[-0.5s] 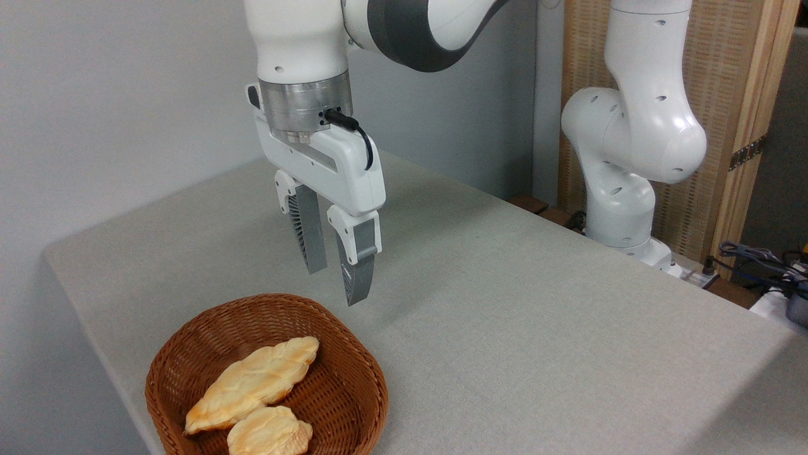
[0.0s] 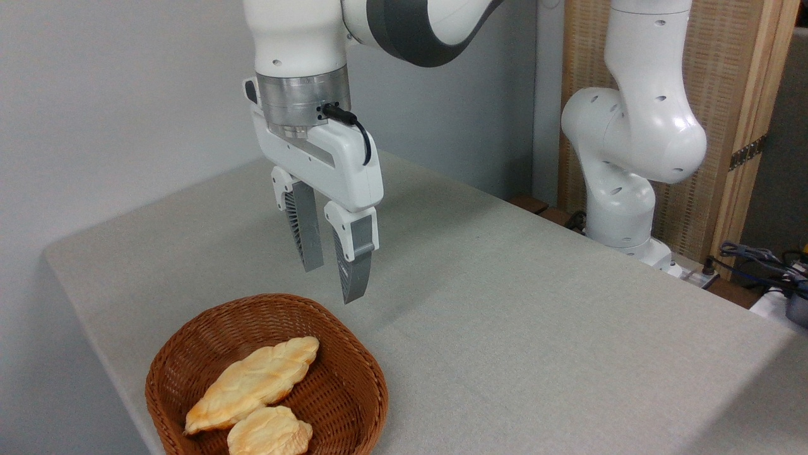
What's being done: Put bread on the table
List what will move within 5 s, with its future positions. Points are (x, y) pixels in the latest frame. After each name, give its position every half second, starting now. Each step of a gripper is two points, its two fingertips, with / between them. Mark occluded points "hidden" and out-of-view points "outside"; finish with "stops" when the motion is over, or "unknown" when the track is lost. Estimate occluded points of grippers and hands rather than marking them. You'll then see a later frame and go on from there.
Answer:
long braided bread: (252, 383) (252, 383) (252, 383) (252, 383) (252, 383) (252, 383) (252, 383) (252, 383) (252, 383) (250, 383) (237, 354)
robot gripper: (313, 269)/(352, 301) (314, 270)/(352, 301) (314, 270)/(352, 302) (316, 288)/(352, 321) (265, 332)/(309, 367) (246, 346)/(287, 380) (247, 349)/(287, 384) (250, 356)/(288, 387) (252, 358)/(290, 389) (256, 359)/(282, 382) (245, 327)/(269, 349)

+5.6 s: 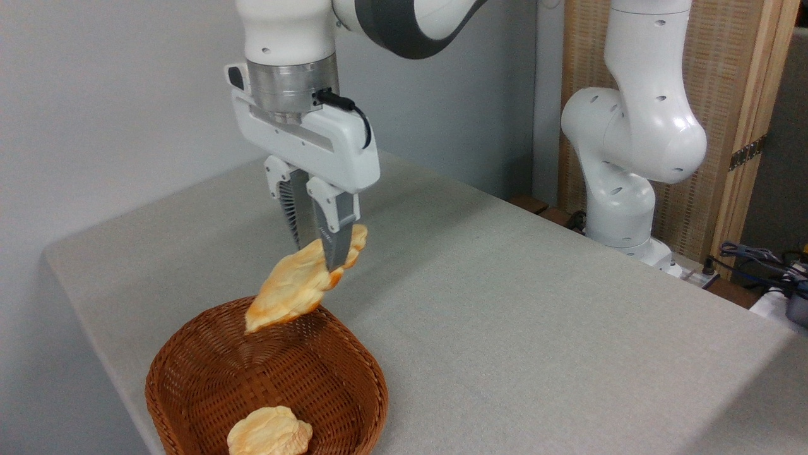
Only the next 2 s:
long braided bread: (304, 278) (369, 255) (394, 264) (401, 281) (410, 285)
robot gripper: (307, 250)/(335, 270) (366, 231)/(394, 248) (391, 241)/(419, 258) (384, 242)/(418, 265) (351, 246)/(389, 274)

